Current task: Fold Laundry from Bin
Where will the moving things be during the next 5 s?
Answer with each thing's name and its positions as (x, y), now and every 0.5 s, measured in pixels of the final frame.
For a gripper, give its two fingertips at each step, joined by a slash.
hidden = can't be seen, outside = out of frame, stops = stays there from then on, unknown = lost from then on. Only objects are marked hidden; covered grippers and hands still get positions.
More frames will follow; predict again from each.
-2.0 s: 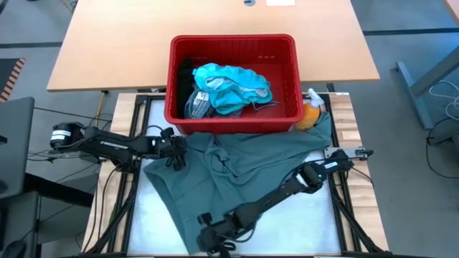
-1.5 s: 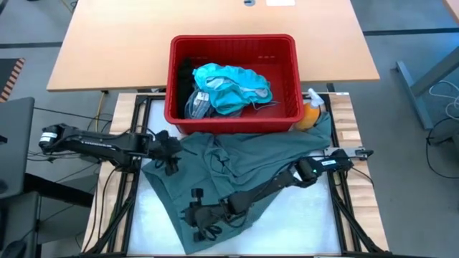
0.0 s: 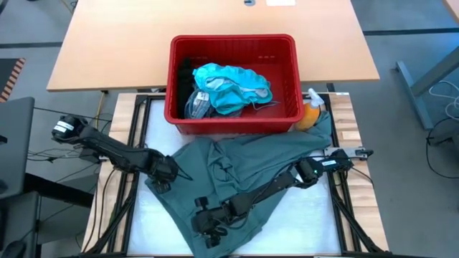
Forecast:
dark green trousers: (227, 181) (227, 181) (224, 182) (222, 183) (220, 185) (218, 186) stops
robot's left gripper: (161, 172)/(164, 179) (171, 164)/(173, 172) (183, 196)/(182, 205) (176, 201)/(173, 211) (171, 215)/(167, 224) (178, 206)/(175, 215) (181, 216)/(179, 225) (176, 216)/(174, 226) (169, 213)/(168, 222) (173, 209)/(171, 219) (173, 208)/(172, 219)
robot's right gripper: (193, 231)/(192, 225) (196, 232)/(195, 226) (211, 215)/(211, 210) (217, 206)/(217, 201) (229, 194)/(230, 188) (252, 182)/(253, 178) (252, 188)/(253, 184) (246, 163)/(248, 159) (253, 142)/(256, 138) (227, 173)/(228, 168) (204, 200)/(202, 191)

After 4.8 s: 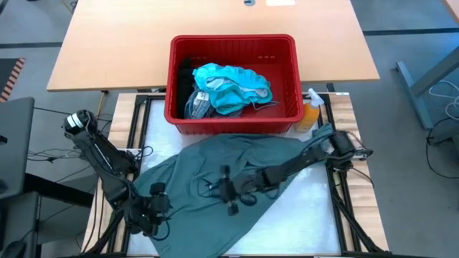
dark green trousers: (216, 187) (216, 187) (215, 187) (215, 187) (215, 187) (216, 187) (217, 186) (224, 183) (234, 180) (238, 178) (234, 180)
robot's left gripper: (172, 209)/(171, 219) (172, 209)/(172, 220) (170, 208)/(171, 219) (170, 208)/(170, 219) (165, 209)/(167, 220) (172, 206)/(175, 217) (173, 209)/(173, 209) (176, 215)/(176, 215) (170, 217)/(170, 217) (170, 188)/(170, 188) (169, 171)/(169, 171)
robot's right gripper: (209, 197)/(208, 191) (202, 198)/(199, 187) (211, 190)/(209, 181) (214, 183)/(213, 180) (214, 181)/(213, 180) (214, 181)/(214, 180) (219, 179)/(219, 178) (222, 176)/(222, 175) (229, 172)/(229, 171) (228, 145)/(228, 143) (229, 148)/(229, 147)

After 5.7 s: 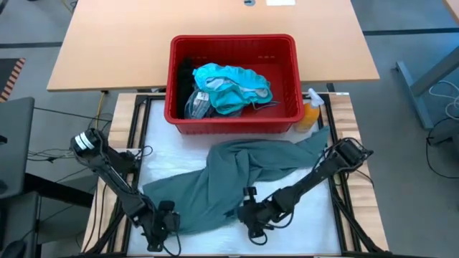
dark green trousers: (228, 182) (221, 184) (219, 185) (219, 185) (224, 182) (234, 177) (233, 177) (230, 180) (228, 182) (227, 186) (226, 189)
robot's left gripper: (170, 234)/(170, 234) (158, 225)/(158, 228) (170, 211)/(169, 223) (212, 211)/(212, 222) (189, 194)/(191, 203) (188, 189)/(190, 196) (181, 189)/(183, 196) (172, 184)/(174, 192) (170, 185)/(172, 192) (166, 187)/(168, 194) (165, 186)/(166, 193)
robot's right gripper: (239, 215)/(239, 209) (262, 186)/(263, 178) (257, 180)/(259, 172) (253, 179)/(255, 171) (272, 166)/(272, 165) (266, 179)/(267, 171) (259, 177)/(260, 170) (259, 198)/(260, 193) (259, 199)/(259, 193) (266, 199)/(266, 193) (281, 221)/(281, 217)

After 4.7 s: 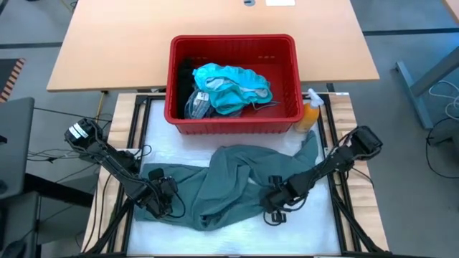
robot's right gripper: (272, 208)/(272, 203) (288, 214)/(288, 210) (284, 195)/(285, 191) (295, 185)/(295, 185) (290, 150)/(290, 150) (264, 133)/(265, 132) (289, 155)/(293, 148) (305, 154)/(311, 151) (306, 158)/(312, 155) (297, 163)/(297, 163) (303, 162)/(303, 162)

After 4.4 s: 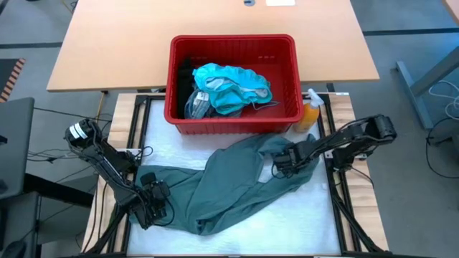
dark green trousers: (223, 183) (222, 184) (222, 185) (221, 185) (218, 184) (215, 184) (224, 192) (227, 193) (230, 187) (231, 184) (230, 182)
robot's left gripper: (161, 191)/(163, 198) (159, 190)/(162, 197) (160, 190)/(162, 197) (159, 191)/(161, 198) (159, 191)/(161, 198) (160, 193)/(163, 200) (161, 192)/(163, 199) (159, 191)/(161, 198) (156, 179)/(159, 186) (150, 164)/(152, 171) (149, 164)/(151, 171)
robot's right gripper: (298, 164)/(299, 163) (299, 153)/(300, 153) (301, 169)/(306, 164) (293, 167)/(300, 161) (295, 159)/(295, 158) (293, 158)/(293, 158) (329, 220)/(329, 220) (305, 207)/(308, 204) (311, 201)/(317, 195) (281, 196)/(286, 190) (273, 186)/(277, 181)

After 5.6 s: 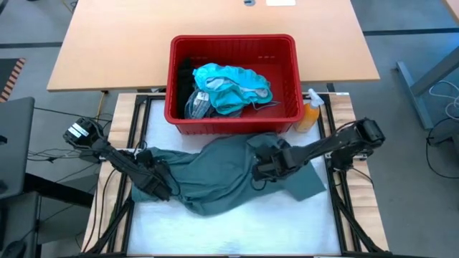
dark green trousers: (227, 173) (227, 173) (227, 173) (230, 176) (231, 177) (232, 177) (232, 177) (232, 177) (232, 183) stops
robot's right gripper: (262, 156)/(267, 151) (290, 164)/(295, 161) (312, 165)/(313, 165) (333, 190)/(333, 190) (319, 193)/(319, 193) (327, 190)/(327, 190) (306, 186)/(307, 186) (277, 196)/(278, 196) (286, 208)/(286, 208) (279, 165)/(280, 165) (286, 151)/(290, 148)

